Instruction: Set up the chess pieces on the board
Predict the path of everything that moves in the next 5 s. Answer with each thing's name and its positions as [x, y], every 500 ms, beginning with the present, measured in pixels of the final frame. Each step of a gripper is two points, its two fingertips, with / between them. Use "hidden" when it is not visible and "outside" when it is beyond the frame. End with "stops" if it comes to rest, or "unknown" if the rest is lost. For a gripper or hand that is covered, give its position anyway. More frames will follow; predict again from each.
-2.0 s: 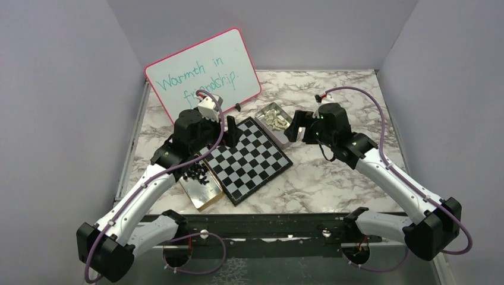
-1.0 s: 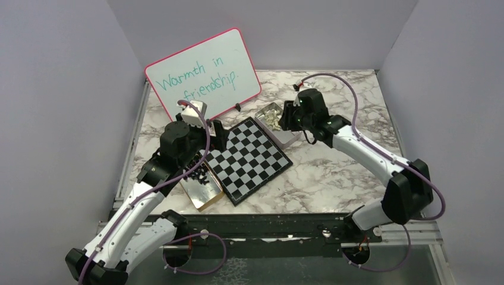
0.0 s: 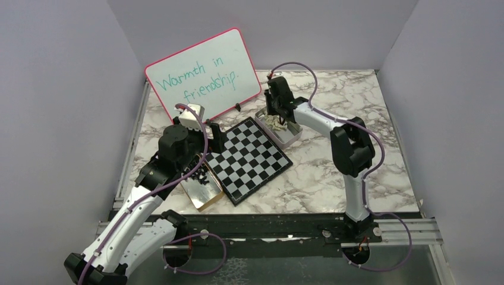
robot's left gripper: [201, 128]/[225, 133] [201, 128]/[225, 133] [201, 128]/[225, 133] [201, 128]/[225, 133] [199, 128]/[224, 133] [196, 128]/[220, 131] [189, 128]/[214, 130] stops
robot's right gripper: [269, 109]/[273, 108] [268, 110]/[271, 109] [269, 113]/[272, 113] [271, 113]/[273, 113] [270, 107]/[271, 106] [246, 114]/[248, 113] [233, 126]/[235, 125] [235, 130]/[237, 130] [235, 129]/[237, 129] [234, 131]/[238, 129] [233, 132]/[242, 129]

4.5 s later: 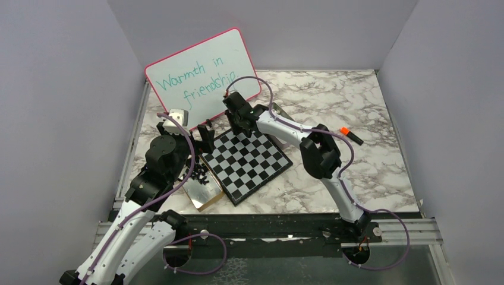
robot's left gripper: [187, 128]/[213, 130] [187, 128]/[213, 130] [189, 128]/[214, 130] [192, 130]/[217, 133] stops
robot's right gripper: [234, 131]/[238, 129] [232, 132]/[241, 129] [243, 122]/[249, 120] [271, 116]/[275, 115] [276, 110]/[280, 109] [273, 111]/[277, 110] [273, 115]/[277, 115] [274, 115]/[276, 115] [274, 108]/[276, 108] [273, 110]/[275, 110] [261, 120]/[262, 119]

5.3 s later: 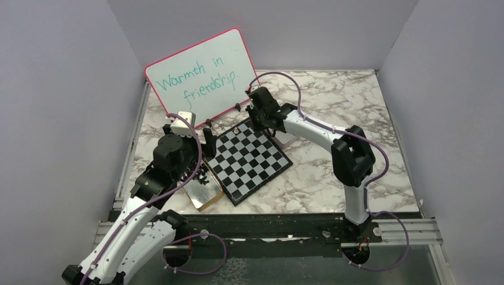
robot's left gripper: [190, 133]/[215, 136] [186, 132]/[211, 134] [185, 132]/[211, 134] [192, 133]/[216, 135] [217, 125]/[235, 128] [236, 131]/[244, 133] [244, 139]/[250, 140] [246, 140]/[250, 141] [248, 139]/[250, 139] [249, 135]/[250, 135] [245, 119]/[245, 119]
robot's right gripper: [252, 127]/[254, 127] [245, 139]/[247, 138] [245, 140]/[250, 137] [254, 141]/[265, 137] [273, 149]/[294, 143] [282, 152]/[304, 146] stops

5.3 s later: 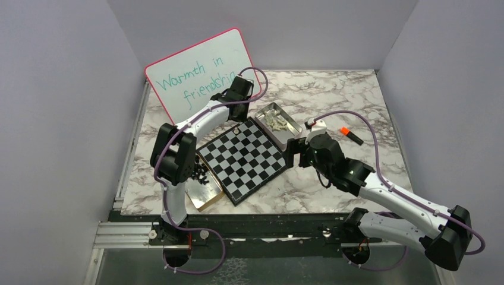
robot's left gripper: [241, 119]/[241, 119] [243, 123]/[243, 123] [243, 124]/[244, 124] [241, 124]/[245, 125] [234, 106]/[247, 108] [211, 126]/[234, 132] [205, 133]/[228, 138] stops
robot's right gripper: [283, 153]/[305, 147] [283, 153]/[305, 148] [283, 153]/[305, 148] [283, 153]/[305, 148] [278, 155]/[300, 150] [277, 130]/[289, 128] [281, 122]/[287, 122] [287, 122]/[291, 122] [285, 124]/[288, 124] stops

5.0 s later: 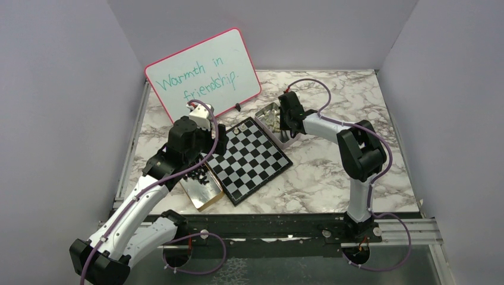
robot's left gripper: [204, 132]/[228, 138] [204, 132]/[228, 138] [206, 134]/[229, 140] [218, 127]/[239, 130] [213, 130]/[234, 135] [209, 130]/[230, 136] [209, 130]/[230, 136] [209, 131]/[230, 137] [208, 131]/[230, 137] [209, 131]/[230, 137] [217, 123]/[236, 123]
robot's right gripper: [283, 125]/[286, 125] [285, 126]/[286, 126] [286, 125]/[287, 125] [287, 120]/[289, 120] [288, 123]/[293, 122] [288, 125]/[294, 124] [286, 127]/[293, 126] [284, 126]/[290, 124] [285, 125]/[289, 125] [285, 123]/[289, 123] [272, 104]/[276, 105]

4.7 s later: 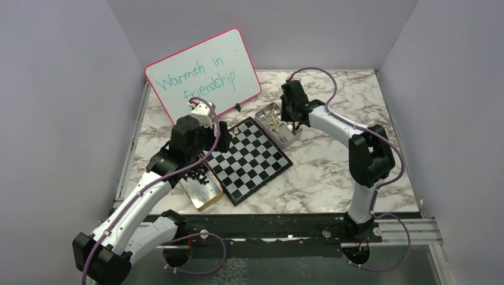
white chess piece: hidden hidden [262, 105] [266, 103] [270, 102] [269, 103] [268, 106] hidden hidden hidden [225, 138]
robot's left gripper: [210, 131]/[231, 135] [223, 119]/[241, 118] [243, 112]/[255, 108] [258, 105]/[266, 102] [264, 106]/[269, 103] [268, 104]/[270, 104] [265, 106]/[266, 106] [258, 112]/[259, 112] [236, 115]/[238, 115] [225, 136]/[227, 136] [225, 134]/[227, 134]
robot's right gripper: [284, 116]/[287, 116] [268, 104]/[270, 106] [266, 98]/[266, 101] [270, 94]/[269, 97] [271, 92]/[270, 96] [271, 96]/[270, 99] [270, 100]/[270, 103] [268, 111]/[269, 117] [276, 122]/[285, 130] [285, 133]/[299, 138] [290, 136]/[305, 140]

